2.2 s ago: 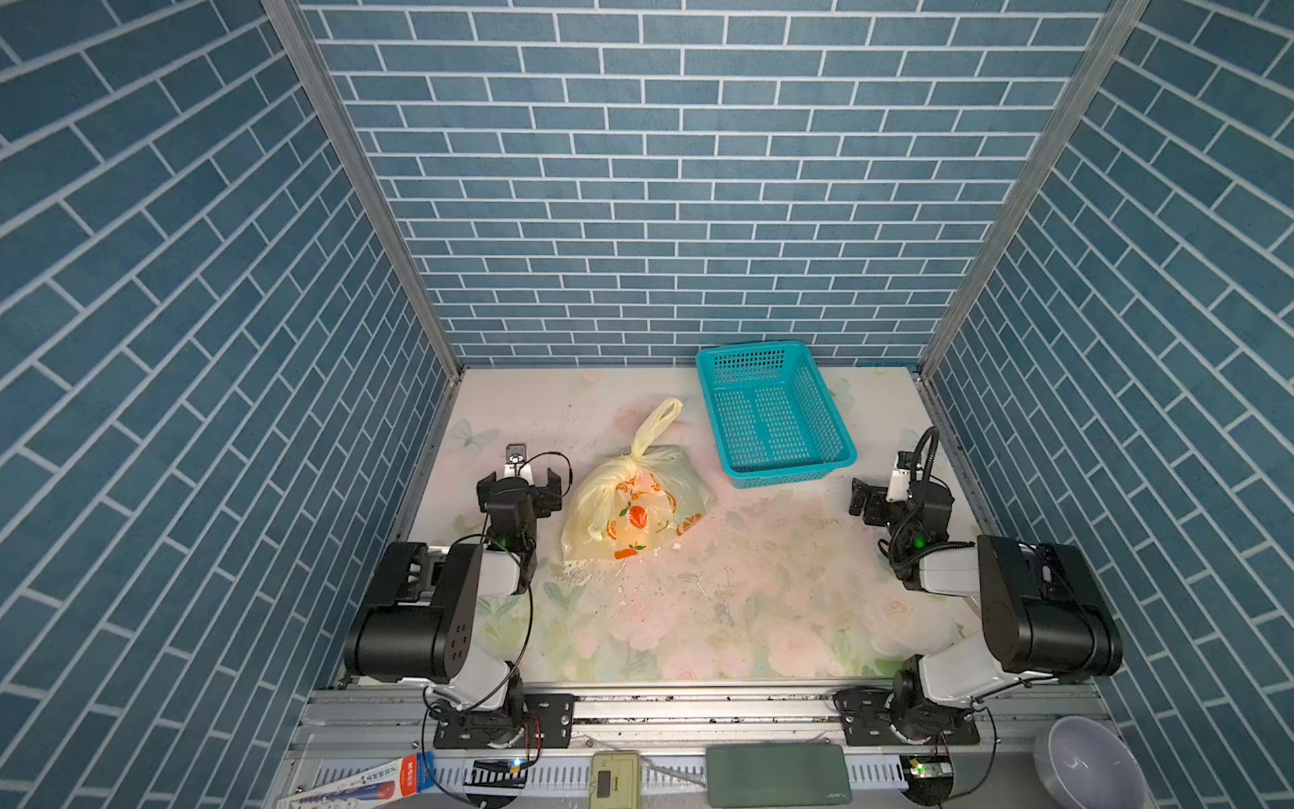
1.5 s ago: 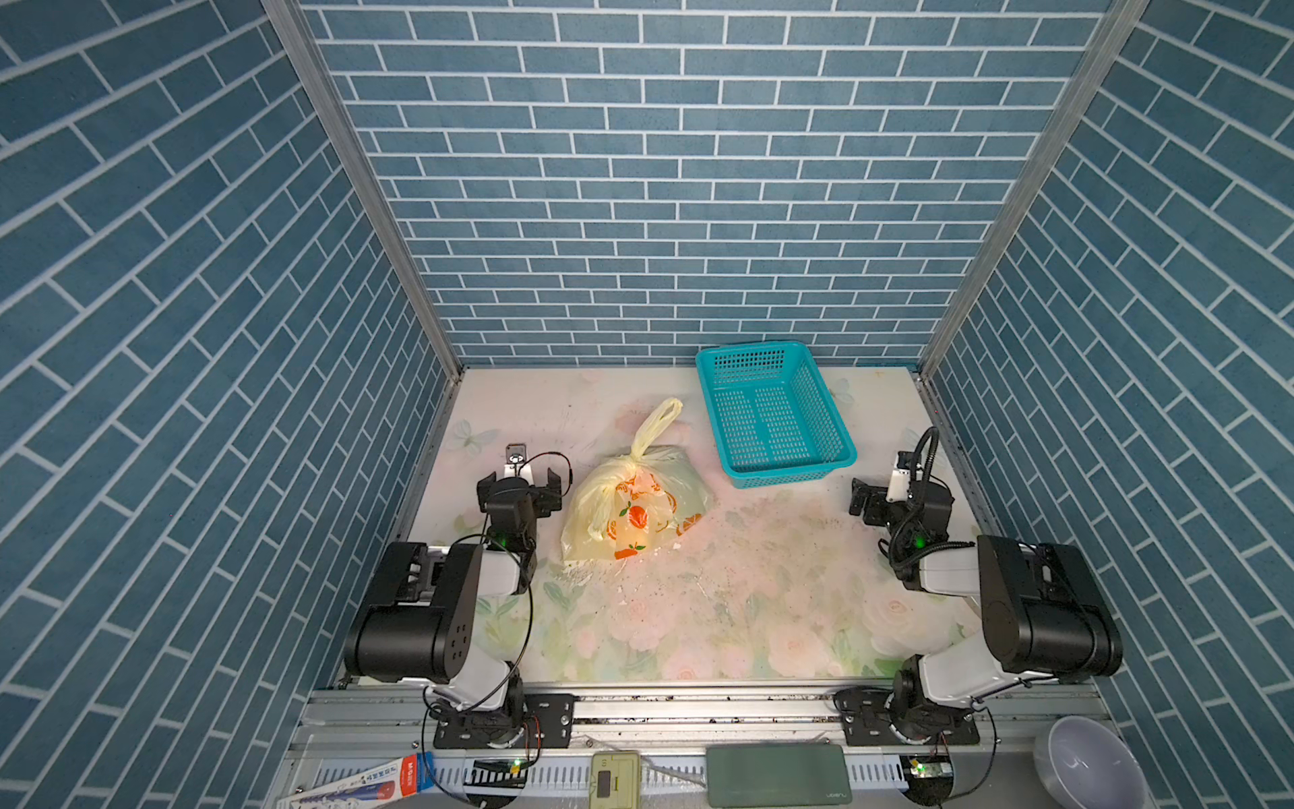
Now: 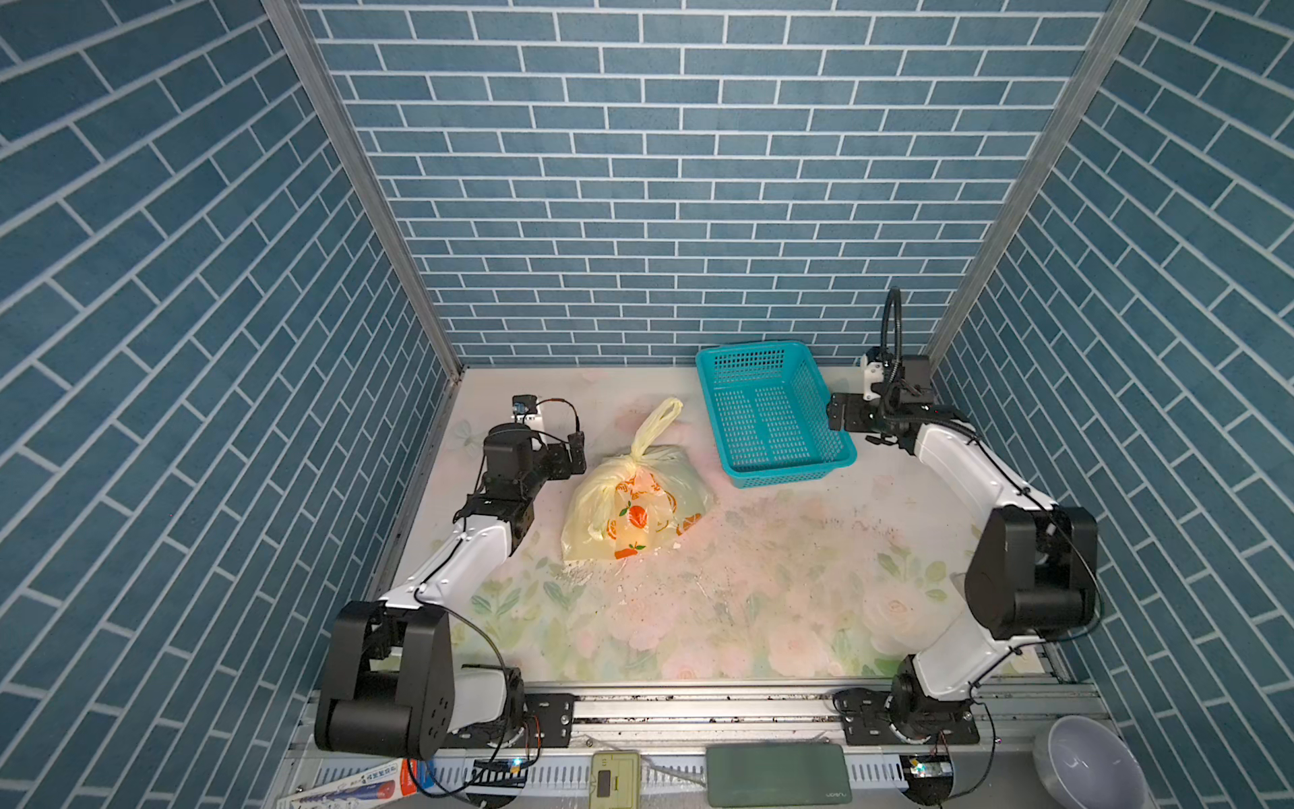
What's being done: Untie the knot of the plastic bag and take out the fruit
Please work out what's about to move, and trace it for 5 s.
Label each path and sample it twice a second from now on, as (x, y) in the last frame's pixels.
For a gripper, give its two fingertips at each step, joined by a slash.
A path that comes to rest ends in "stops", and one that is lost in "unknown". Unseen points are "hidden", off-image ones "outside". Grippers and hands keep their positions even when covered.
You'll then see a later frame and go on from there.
teal plastic basket: (772, 413) (772, 413) (781, 413) (797, 414) (801, 415) (811, 413) (844, 415) (894, 419) stops
yellow fruit-print plastic bag: (635, 500) (635, 500) (635, 500) (635, 500) (635, 500) (635, 500) (635, 500) (635, 500) (635, 500) (647, 504) (661, 510)
robot's left gripper: (533, 438)/(582, 435) (550, 444)/(597, 441) (556, 445)/(602, 442) (557, 443)/(603, 441) (564, 442)/(609, 442) (565, 453)/(610, 451) (569, 453)/(614, 452) (573, 447)/(617, 447) (587, 435)/(632, 439) (610, 462)/(637, 468) (662, 483)/(663, 484)
robot's right gripper: (829, 409)/(875, 411) (815, 409)/(858, 409) (850, 427)/(892, 432) (836, 418)/(880, 420) (727, 422)/(762, 414) (737, 428)/(748, 425) (791, 423)/(797, 422) (824, 421)/(830, 420) (810, 412)/(844, 410) (789, 407)/(827, 402) (785, 431)/(823, 425)

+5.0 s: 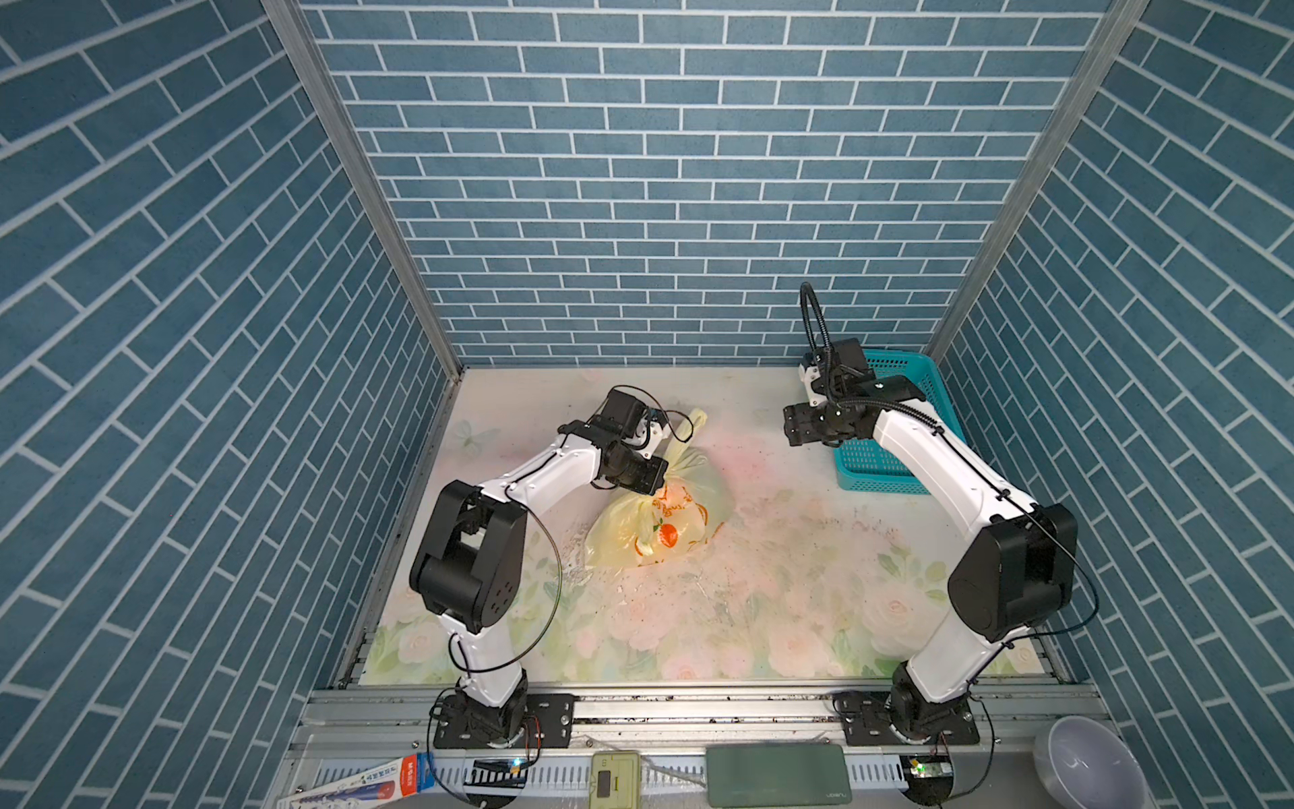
yellow fruit-print plastic bag: (661, 510) (693, 527) (704, 535) (704, 536) (702, 536) (702, 536) (702, 531) (704, 529) (702, 522) stops
robot's left gripper: (662, 483)/(663, 484) (713, 501)/(714, 502) (680, 479)/(702, 488) (678, 498)/(699, 505) (692, 506)/(695, 507) (692, 500)/(693, 500) (668, 488)/(669, 488) (632, 494)/(633, 494) (638, 462)/(639, 463) (640, 461)/(641, 461) (633, 459)/(675, 475)
robot's right gripper: (785, 431)/(823, 425) (784, 449)/(821, 444) (747, 474)/(779, 465) (719, 492)/(746, 481) (716, 508)/(737, 499) (718, 505)/(720, 504) (745, 496)/(745, 496) (792, 502)/(792, 502) (767, 481)/(793, 472) (737, 484)/(749, 477) (745, 472)/(746, 472)

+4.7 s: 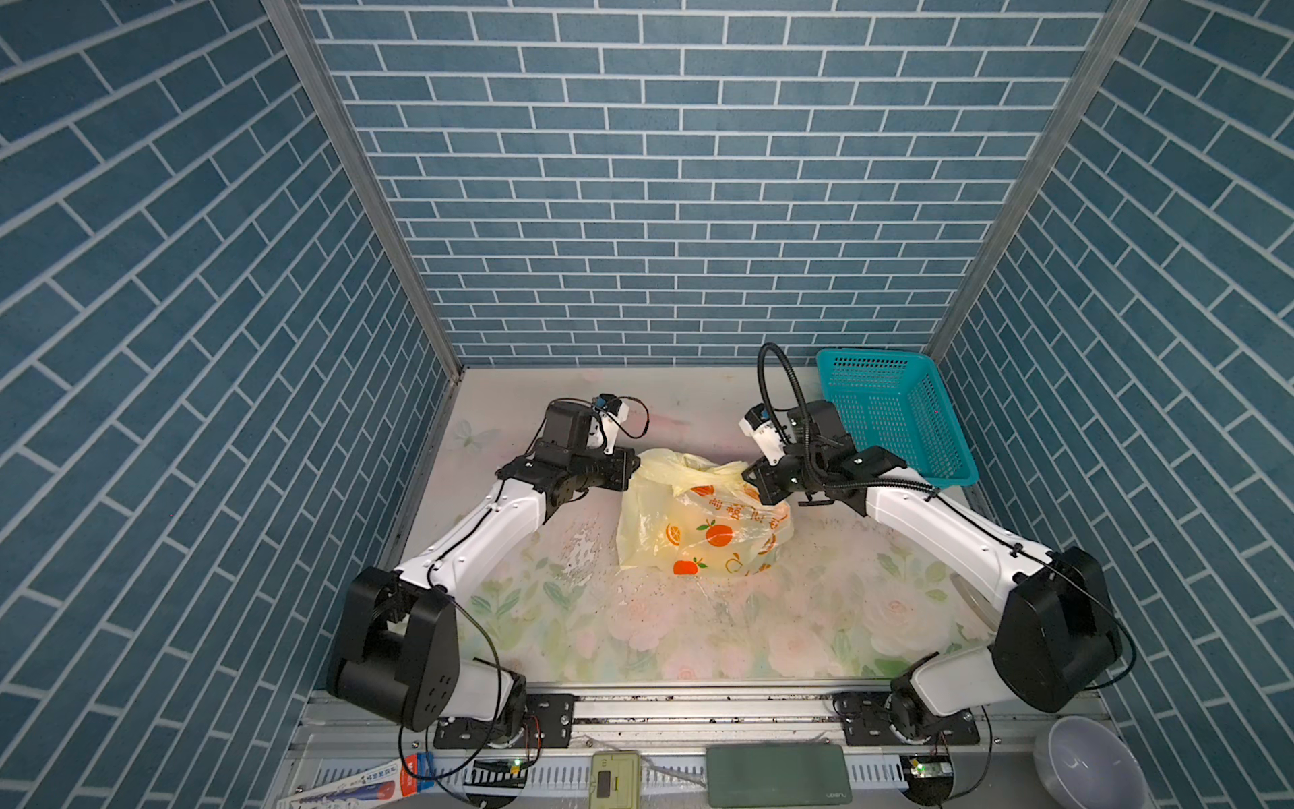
yellow fruit-print plastic bag: (700, 518) (700, 519) (700, 521) (700, 520) (702, 512) (714, 506) (714, 502) (710, 493) (730, 485) stops
robot's left gripper: (638, 461)/(639, 461) (666, 454)/(705, 483) (695, 460)/(714, 481) (695, 467)/(697, 469) (658, 459)/(660, 461) (621, 436)/(667, 463) (661, 416)/(709, 445) (641, 379)/(649, 382) (626, 348)/(665, 360) (628, 451)/(676, 475) (655, 438)/(701, 458)
robot's right gripper: (744, 476)/(744, 475) (743, 474)/(744, 473) (741, 474)/(742, 474) (752, 465)/(753, 464) (780, 459)/(780, 459) (793, 462)/(794, 461) (790, 461)/(791, 461) (788, 440)/(788, 440) (790, 411)/(790, 411) stops

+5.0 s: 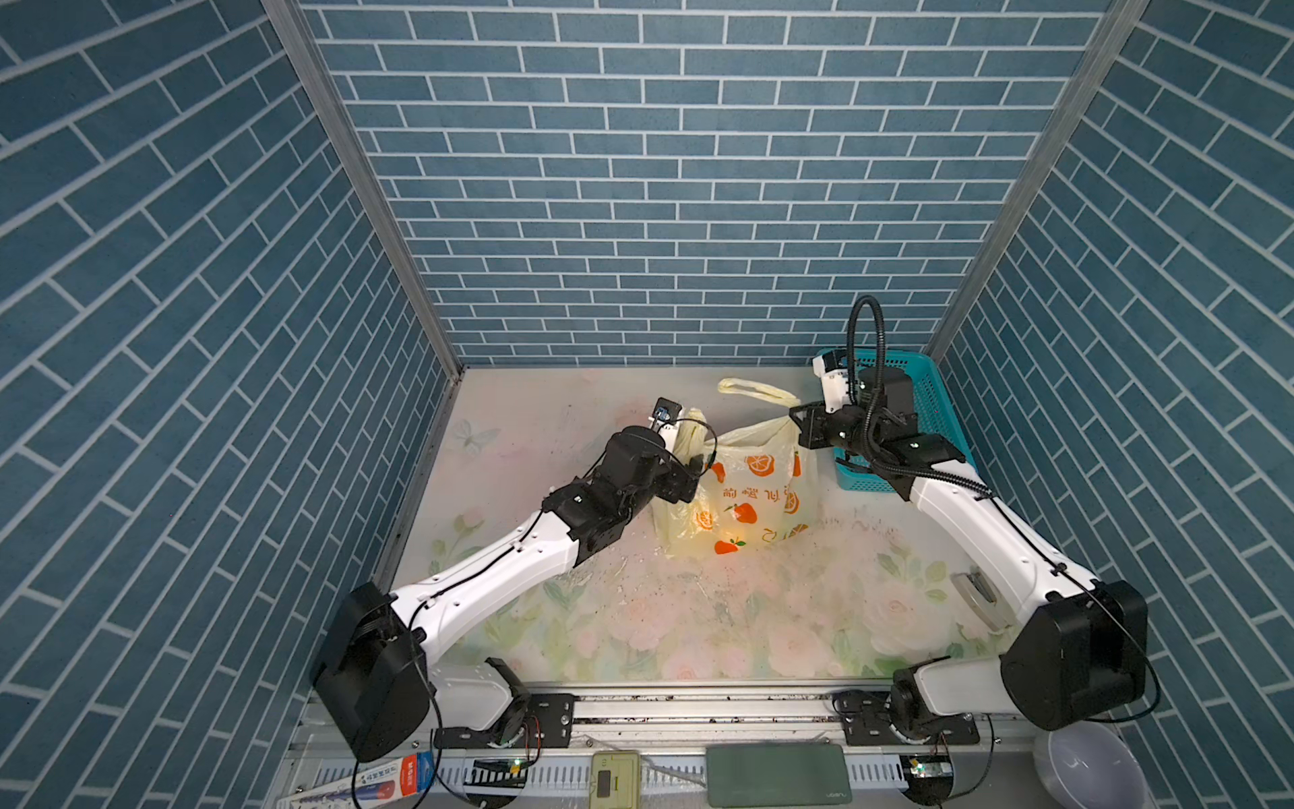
yellow fruit-print plastic bag: (734, 483) (714, 460) (706, 468) (708, 496) (713, 500) stops
robot's left gripper: (655, 438)/(701, 458) (654, 382)/(655, 383) (637, 428)/(638, 428) (632, 491)/(635, 492) (624, 490)/(670, 495) (621, 489)/(663, 484) (651, 487)/(661, 487) (658, 491)/(665, 492) (659, 486)/(667, 487) (633, 495)/(666, 501) (643, 471)/(694, 481)
robot's right gripper: (791, 412)/(792, 412) (786, 418)/(786, 418) (759, 443)/(760, 443) (764, 501)/(765, 501) (767, 502)/(767, 502) (771, 508)/(771, 508) (770, 500)/(800, 490) (701, 484)/(729, 461) (681, 496)/(698, 476) (694, 459)/(695, 458) (693, 458)/(693, 457)

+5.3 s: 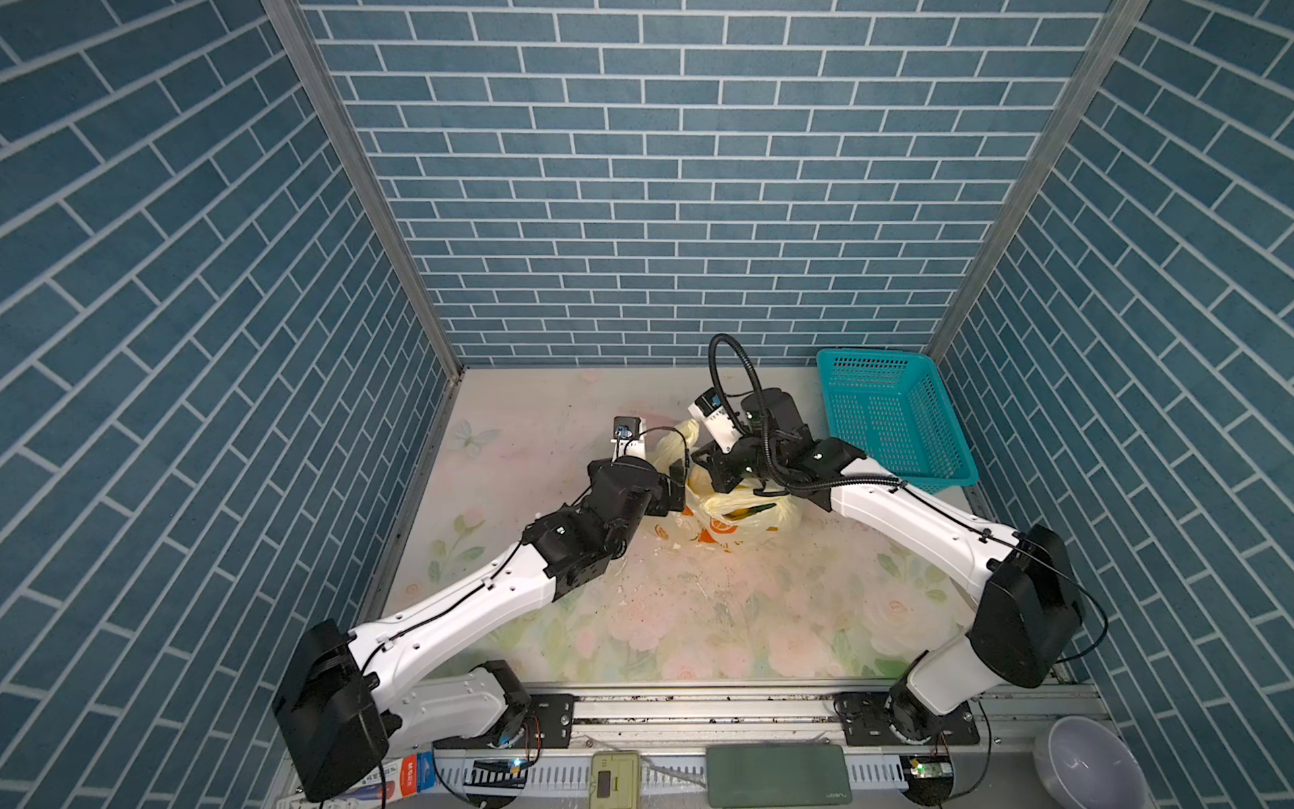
yellow fruit-print plastic bag: (722, 491) (708, 496) (710, 496) (710, 493) (710, 493) (711, 493) (712, 493) (712, 491) (707, 497) (697, 503) (693, 508)
robot's left gripper: (623, 459)/(679, 462) (552, 492)/(608, 490) (613, 483)/(660, 505) (610, 457)/(651, 482) (623, 410)/(657, 416) (654, 438)/(690, 453) (642, 448)/(681, 470) (650, 459)/(651, 459) (649, 468)/(650, 468) (646, 467)/(647, 467) (620, 492)/(622, 492)
robot's right gripper: (692, 458)/(692, 457) (702, 447)/(702, 446) (705, 449)/(706, 448) (712, 443)/(712, 442) (708, 445)/(708, 445) (706, 435)/(706, 435) (703, 435)/(704, 434) (701, 439)/(713, 431) (690, 461)/(711, 449) (684, 489)/(702, 487) (768, 485)/(812, 481)

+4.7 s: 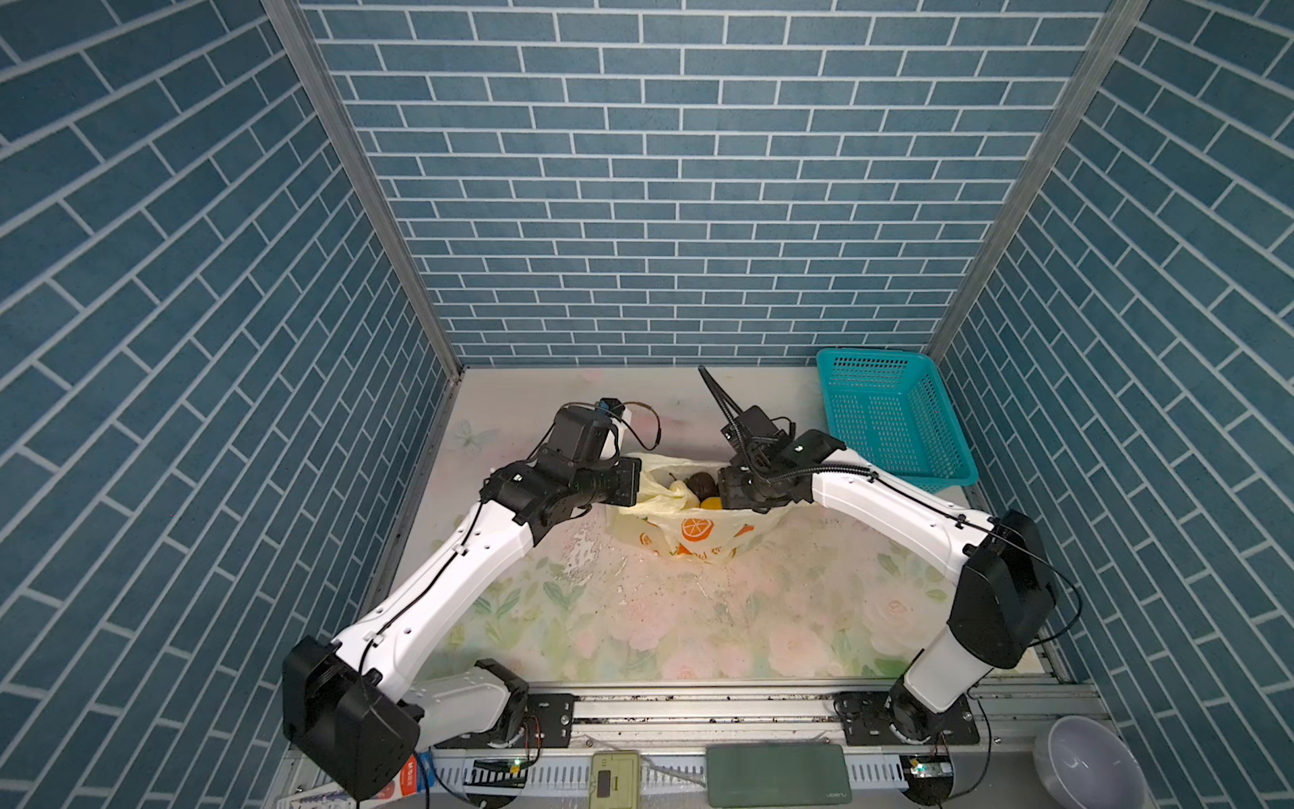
yellow fruit-print plastic bag: (692, 506) (695, 509) (694, 527) (691, 536) (681, 530) (685, 526) (677, 524) (677, 524) (678, 515) (680, 494) (673, 489)
yellow fruit: hidden (653, 498) (643, 506) (640, 505) (651, 500) (650, 506) (641, 506) (641, 504) (641, 497) (637, 489) (629, 487)
orange fruit: (712, 508) (712, 513) hidden hidden (702, 530) (703, 527) (702, 522) (700, 522) (701, 517) (699, 498) (689, 485)
dark round fruit: (700, 485) (703, 491) hidden hidden hidden hidden (698, 502) (696, 499) (696, 493) (687, 475) (673, 465)
robot's left gripper: (637, 474)/(638, 474) (628, 497)/(630, 497) (619, 493)/(621, 493) (589, 501)/(627, 505) (607, 522)/(645, 522) (610, 525)/(611, 525) (557, 529)/(592, 531) (570, 507)/(624, 522) (598, 477)/(605, 479) (602, 461)/(603, 462) (599, 485)/(600, 486)
robot's right gripper: (724, 494)/(759, 492) (731, 502)/(772, 496) (679, 572)/(716, 555) (685, 590)/(723, 569) (688, 554)/(727, 540) (699, 514)/(740, 507) (723, 503)/(763, 498) (705, 509)/(744, 499) (708, 500)/(748, 491) (721, 453)/(761, 443) (695, 459)/(732, 445)

